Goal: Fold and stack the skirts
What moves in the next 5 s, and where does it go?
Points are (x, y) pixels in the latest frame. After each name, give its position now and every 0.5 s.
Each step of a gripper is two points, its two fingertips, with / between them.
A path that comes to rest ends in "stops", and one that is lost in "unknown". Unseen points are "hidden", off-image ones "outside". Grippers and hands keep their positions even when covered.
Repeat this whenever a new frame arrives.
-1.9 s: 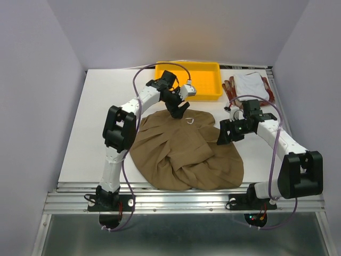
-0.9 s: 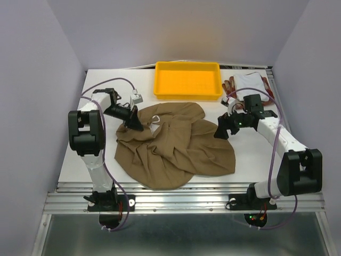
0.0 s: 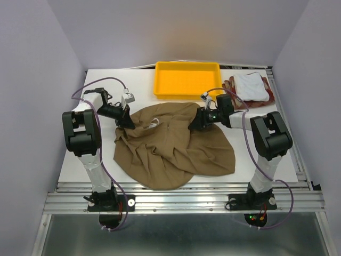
brown pleated skirt: (172, 145) (170, 145) (168, 124) (172, 122) (179, 134) (181, 136) stops
robot's left gripper: (135, 127)/(135, 127) (133, 125)/(133, 125) (127, 106)/(127, 106) (130, 107)/(130, 107) (132, 138)/(135, 147) (151, 133)/(152, 144) (161, 134)/(162, 143) (163, 141)/(164, 145) (164, 142)/(166, 147) (161, 140)/(164, 147) (164, 143)/(164, 144)
robot's right gripper: (188, 127)/(191, 126) (182, 124)/(183, 124) (197, 98)/(197, 98) (211, 90)/(211, 90) (208, 138)/(208, 138) (211, 144)/(211, 144) (213, 145)/(213, 145) (213, 143)/(213, 143) (214, 145)/(214, 145) stops

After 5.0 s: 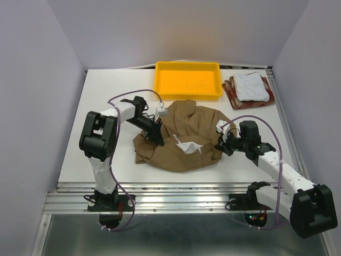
brown pleated skirt: (182, 137) (181, 129) (185, 114) (184, 121) (191, 146) (182, 95) (191, 130) (189, 100) (188, 136) (186, 174) (180, 158)
robot's left gripper: (164, 143)/(165, 144) (156, 116)/(156, 116) (146, 86)/(147, 87) (133, 103)/(134, 103) (150, 108)/(150, 108) (137, 75)/(137, 76) (157, 77)/(157, 78) (140, 70)/(140, 71) (132, 112)/(132, 113) (147, 125)/(147, 126) (148, 112)/(149, 112)
robot's right gripper: (215, 146)/(215, 146) (218, 135)/(218, 135) (227, 83)/(227, 83) (245, 86)/(245, 86) (230, 94)/(230, 94) (238, 69)/(238, 69) (227, 70)/(227, 70) (237, 57)/(237, 57) (244, 90)/(244, 90) (226, 121)/(226, 121) (213, 110)/(213, 110)

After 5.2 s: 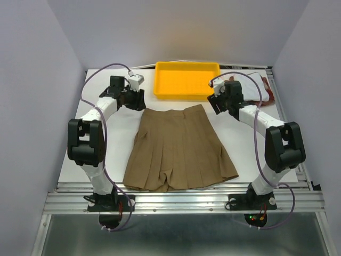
brown pleated skirt: (178, 151) (178, 151) (174, 151) (172, 149) (175, 146) (177, 149) (174, 144) (173, 138) stops
robot's left gripper: (139, 104)/(146, 107) (138, 110)/(145, 112) (150, 129)/(154, 130) (175, 110)/(178, 111) (162, 101)/(168, 104) (150, 135)/(156, 138) (161, 115)/(165, 117) (153, 114)/(158, 120) (140, 153)/(142, 163) (140, 166)/(140, 167) (139, 147)/(139, 155)
robot's right gripper: (214, 106)/(223, 100) (208, 114)/(212, 109) (208, 137)/(209, 133) (199, 161)/(200, 157) (204, 129)/(206, 125) (210, 142)/(212, 138) (207, 153)/(209, 149) (204, 148)/(207, 144) (209, 153)/(213, 147) (215, 159)/(218, 154) (214, 161)/(218, 155)

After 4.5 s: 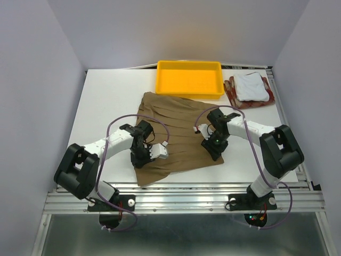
brown pleated skirt: (174, 138) (174, 137) (175, 137) (176, 140) (179, 149) (181, 154) (181, 154) (181, 154) (181, 154) (181, 154) (181, 148)
robot's left gripper: (140, 166)/(140, 167) (139, 147)/(139, 155) (145, 111)/(147, 115) (147, 136)/(147, 137) (149, 103)/(151, 109) (155, 107)/(158, 113) (149, 115)/(149, 115) (144, 113)/(145, 122) (152, 97)/(155, 105) (154, 110)/(156, 115) (155, 113)/(155, 113)
robot's right gripper: (215, 159)/(218, 154) (214, 161)/(218, 155) (202, 130)/(206, 125) (206, 140)/(209, 135) (208, 124)/(211, 120) (214, 123)/(218, 118) (216, 122)/(217, 121) (217, 122)/(221, 116) (219, 122)/(225, 115) (218, 124)/(222, 118) (220, 128)/(222, 123)

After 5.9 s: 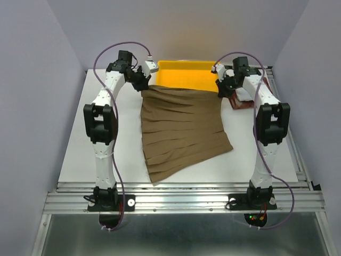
brown pleated skirt: (182, 129) (182, 133) (184, 145) (184, 147) (184, 147) (176, 135) (171, 134) stops
robot's left gripper: (148, 88)/(148, 89) (144, 101)/(144, 102) (153, 153)/(153, 154) (152, 149)/(152, 160) (158, 150)/(160, 153) (157, 118)/(158, 120) (142, 105)/(142, 105) (161, 147)/(161, 147) (161, 154)/(161, 154) stops
robot's right gripper: (220, 96)/(220, 96) (225, 102)/(225, 102) (227, 136)/(227, 136) (228, 148)/(229, 138) (219, 134)/(221, 128) (212, 148)/(213, 144) (194, 144)/(198, 139) (179, 149)/(184, 144) (175, 154)/(180, 147) (177, 155)/(179, 151) (175, 148)/(175, 148)

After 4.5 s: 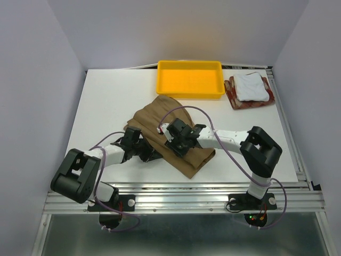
brown pleated skirt: (170, 135) (170, 135) (170, 135) (167, 136) (167, 138) (167, 138) (163, 134) (152, 125) (144, 121) stops
robot's left gripper: (161, 156)/(161, 156) (162, 155)/(162, 155) (163, 155)/(163, 155) (163, 155)/(163, 155) (161, 155)/(161, 155) (159, 156)/(159, 156) (158, 153)/(158, 153) (146, 142)/(146, 142) (146, 143)/(146, 143) (139, 115)/(147, 122) (162, 134)/(161, 140)
robot's right gripper: (177, 155)/(179, 151) (175, 148)/(175, 148) (174, 149)/(174, 149) (167, 147)/(167, 147) (169, 154)/(169, 154) (176, 146)/(180, 142) (184, 160)/(186, 157) (167, 142)/(169, 139) (165, 136)/(169, 132) (191, 128)/(201, 126) (189, 137)/(199, 136)

